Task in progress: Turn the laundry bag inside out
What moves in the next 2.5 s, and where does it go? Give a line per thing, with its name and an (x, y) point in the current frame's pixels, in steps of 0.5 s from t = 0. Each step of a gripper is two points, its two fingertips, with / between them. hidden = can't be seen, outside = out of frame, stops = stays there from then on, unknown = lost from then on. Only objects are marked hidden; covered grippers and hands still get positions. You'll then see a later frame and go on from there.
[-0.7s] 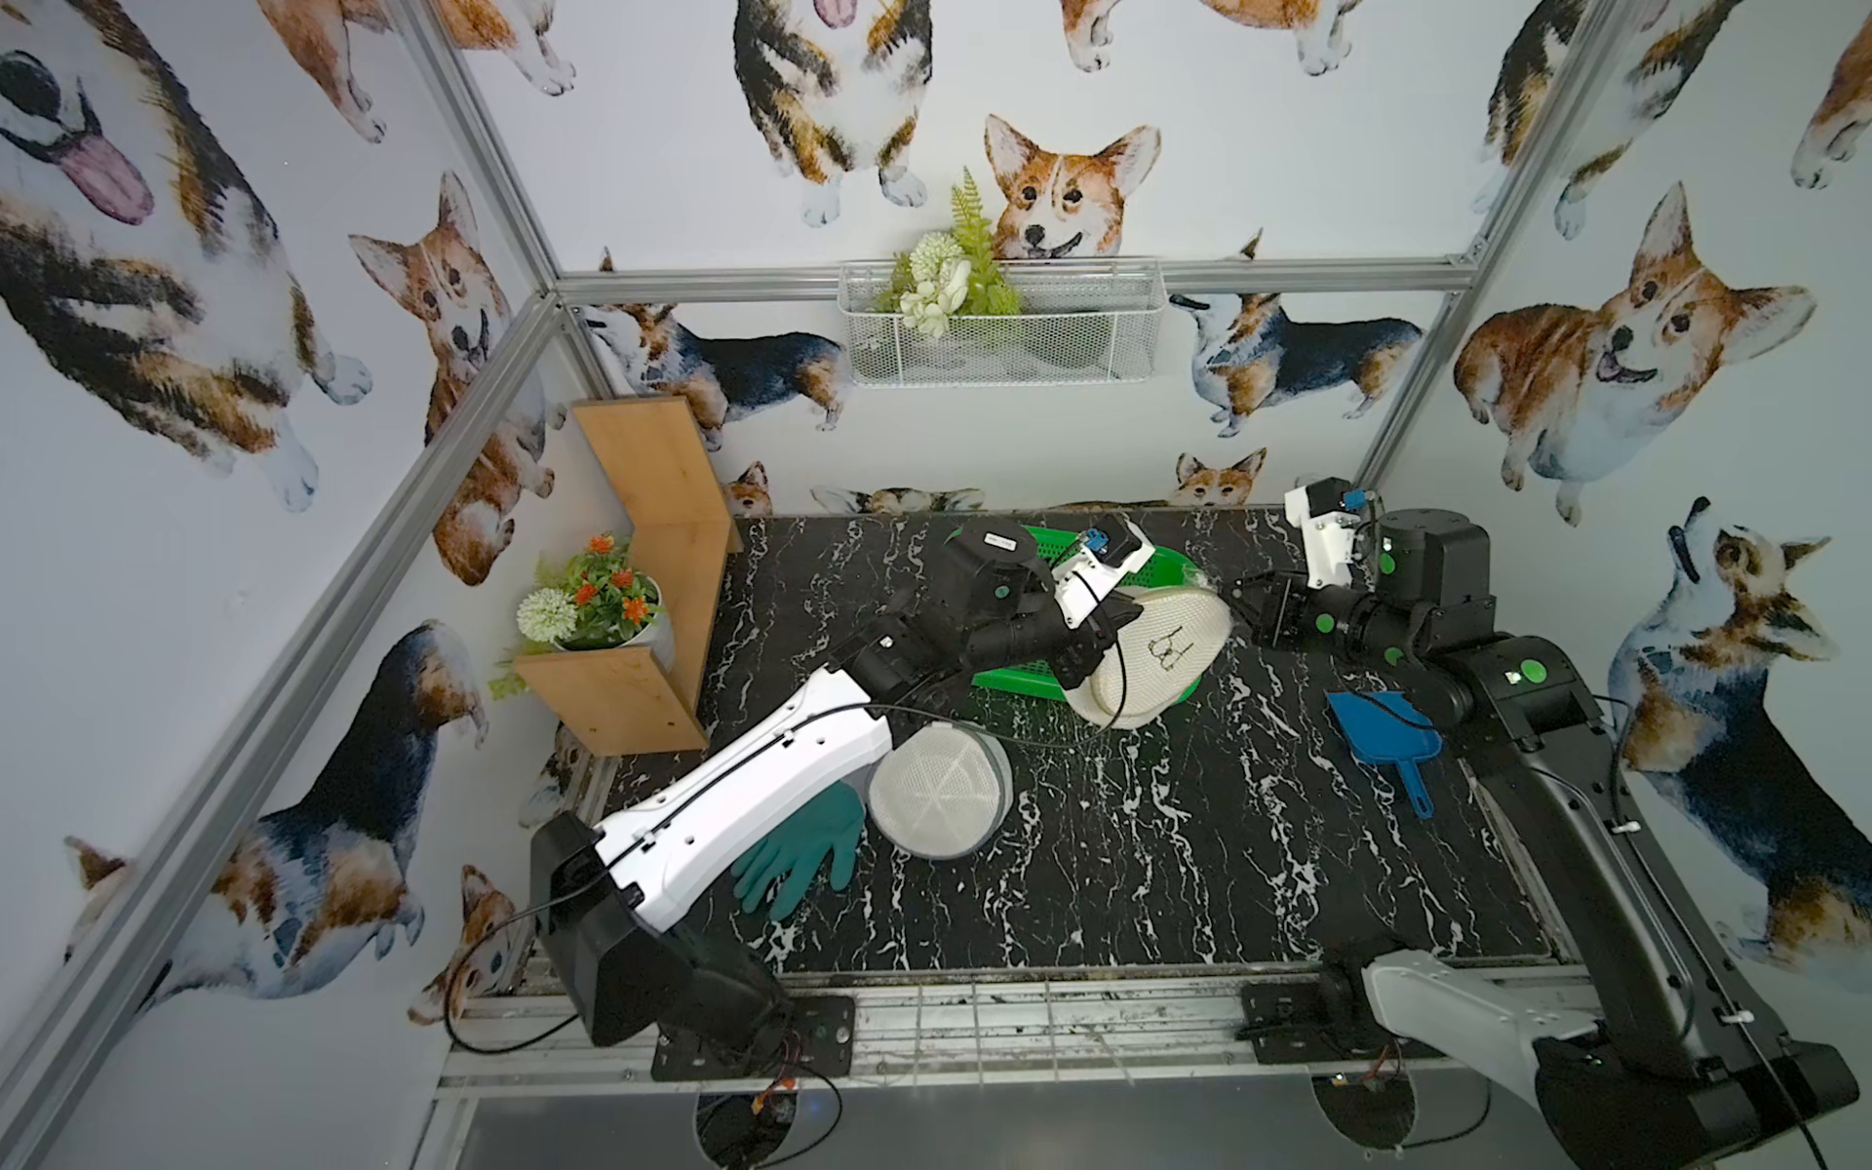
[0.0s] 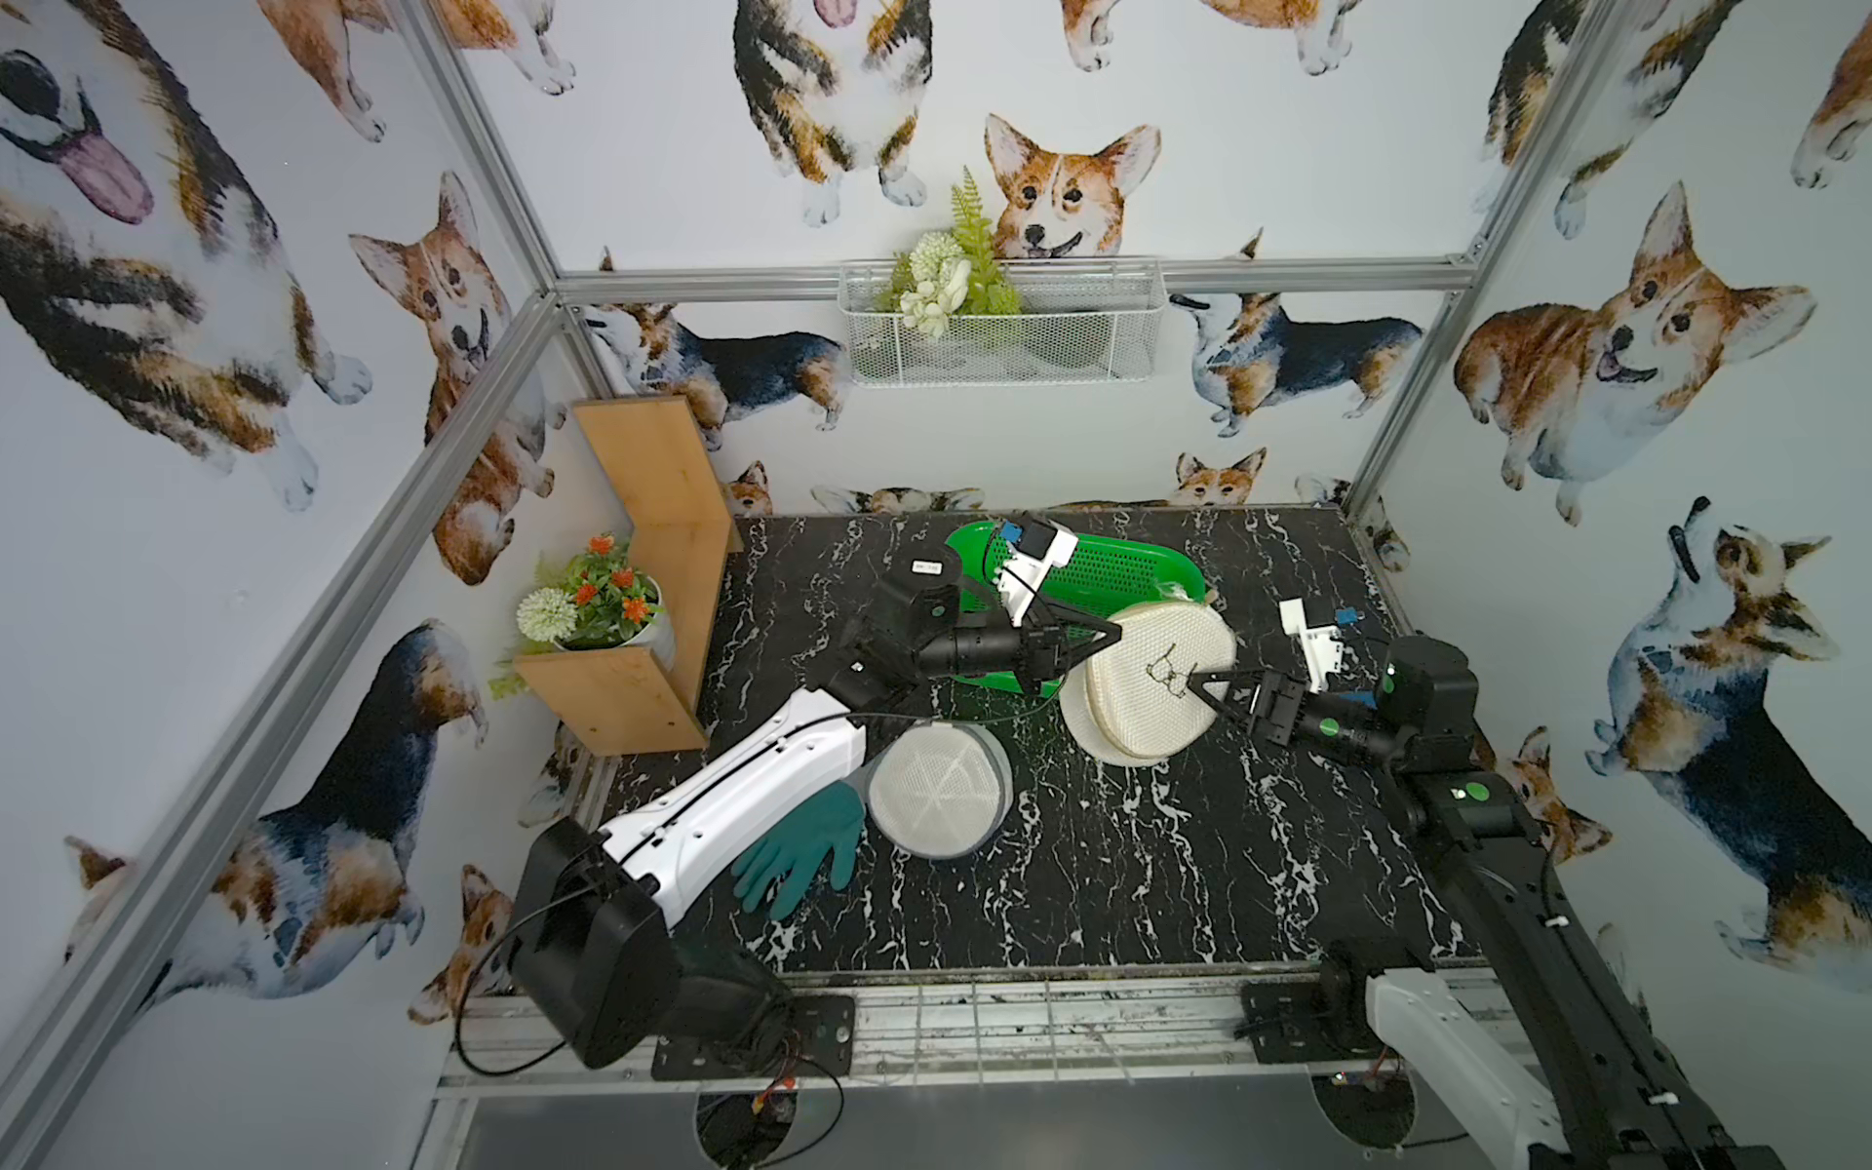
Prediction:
cream round mesh laundry bag: (1150, 682) (1152, 705) (1106, 816) stops
left gripper: (1120, 638)/(1120, 626) (1109, 661)/(1106, 652) (1056, 793)/(1068, 769) (986, 758)/(997, 730) (898, 743)/(893, 719) (828, 731)/(810, 711)
right gripper: (1190, 676)/(1188, 684) (1199, 673)/(1196, 682) (1138, 790)/(1135, 799) (1195, 720)/(1188, 748) (1230, 715)/(1219, 739) (1258, 711)/(1243, 731)

